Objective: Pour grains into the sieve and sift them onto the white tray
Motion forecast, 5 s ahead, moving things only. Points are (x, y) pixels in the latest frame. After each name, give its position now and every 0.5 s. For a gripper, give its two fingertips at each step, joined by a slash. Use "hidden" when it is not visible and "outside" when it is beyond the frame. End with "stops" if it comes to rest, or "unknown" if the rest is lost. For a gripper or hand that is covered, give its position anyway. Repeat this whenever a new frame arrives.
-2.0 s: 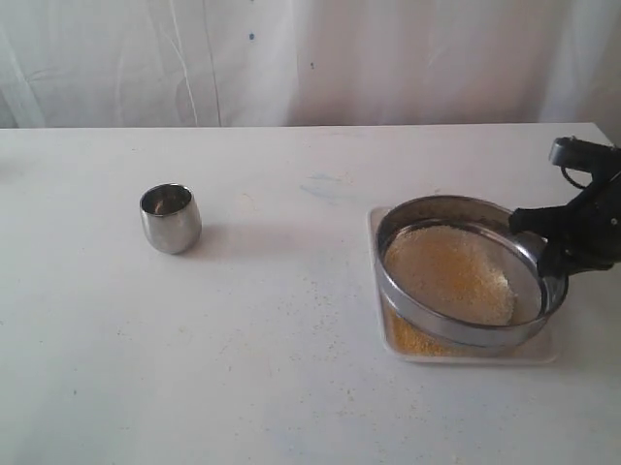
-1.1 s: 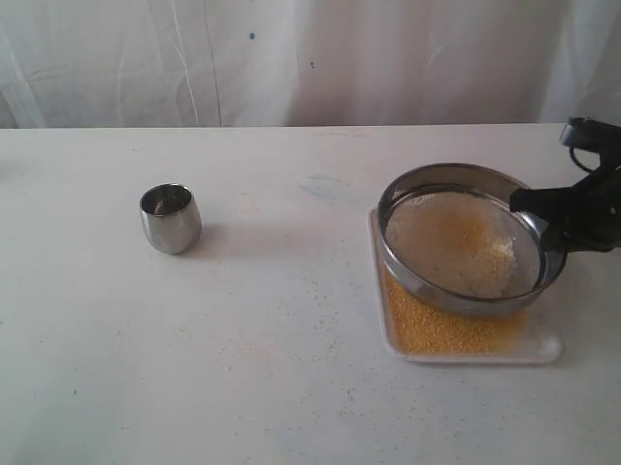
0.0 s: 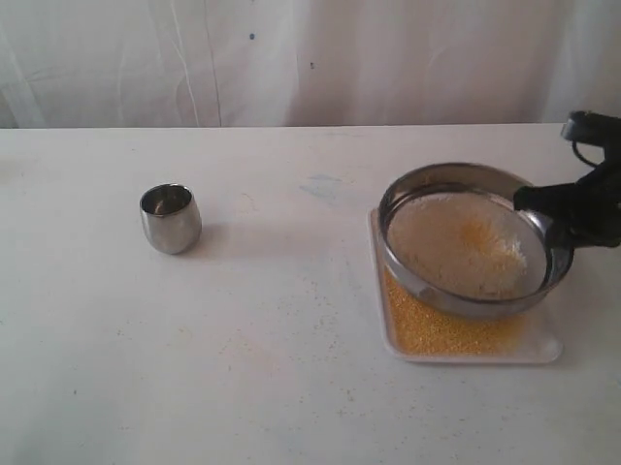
round metal sieve: (475, 241) (475, 242) (475, 243) (479, 231) (474, 231) (470, 206) (467, 230) (477, 224) (483, 233) (483, 250) (479, 243)
pile of white grains: (457, 246) (457, 246) (456, 246) (461, 236) (456, 235) (456, 210) (450, 232) (461, 227) (467, 236) (466, 251) (461, 244)
robot's right gripper: (549, 247)/(553, 248) (547, 263)/(551, 264) (545, 267)/(549, 268) (547, 258)/(551, 259) (549, 234)/(552, 235) (539, 220)/(542, 221) (536, 234)/(540, 235) (548, 250)/(552, 251) (553, 228)/(557, 228) (555, 235)/(559, 236) (554, 238)/(558, 238)

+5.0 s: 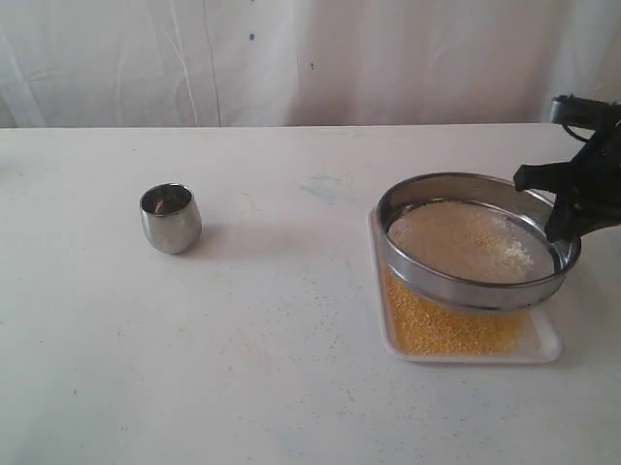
round metal sieve: (478, 242) (478, 219) (467, 260) (462, 232) (458, 233) (455, 230) (460, 234) (463, 259) (467, 269) (474, 268) (483, 221)
pile of white grains: (461, 243) (461, 220) (452, 258) (446, 233) (441, 234) (440, 233) (444, 236) (448, 259) (452, 268) (460, 266) (468, 222)
robot's right gripper: (552, 232)/(556, 233) (548, 216)/(551, 216) (541, 264)/(545, 264) (531, 242)/(535, 242) (526, 232)/(530, 233) (528, 257)/(532, 258) (530, 246)/(534, 246) (537, 272)/(541, 273) (539, 258)/(543, 258) (549, 276)/(553, 277) (563, 221)/(567, 222)

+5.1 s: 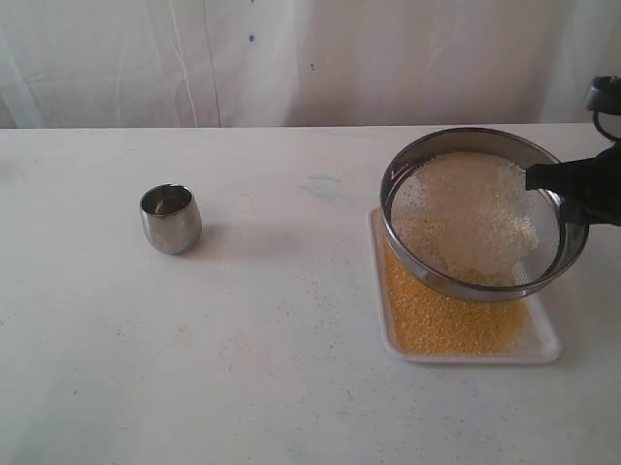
round metal sieve: (484, 214) (478, 252) (480, 234) (466, 244) (458, 225) (455, 250) (454, 273) (456, 281) (460, 265) (459, 269) (459, 271)
pile of white grains: (470, 215) (461, 252) (463, 237) (451, 246) (443, 228) (442, 249) (445, 273) (448, 280) (454, 263) (454, 267) (455, 269)
robot's right gripper: (566, 216)/(570, 216) (553, 256)/(557, 257) (557, 234)/(561, 235) (536, 256)/(539, 257) (529, 247)/(532, 248) (523, 268)/(527, 268) (528, 250)/(532, 250) (527, 283)/(531, 284) (532, 270)/(536, 270) (513, 270)/(557, 276) (528, 210)/(564, 215)

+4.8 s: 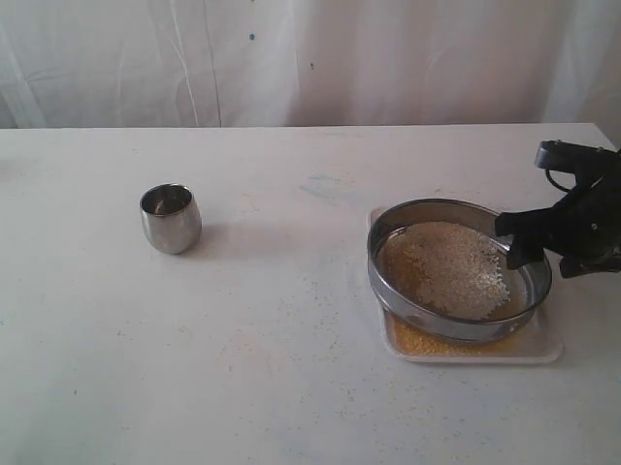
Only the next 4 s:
robot's right gripper: (510, 263)/(561, 271) (593, 189)/(593, 189) outside outside outside outside stops

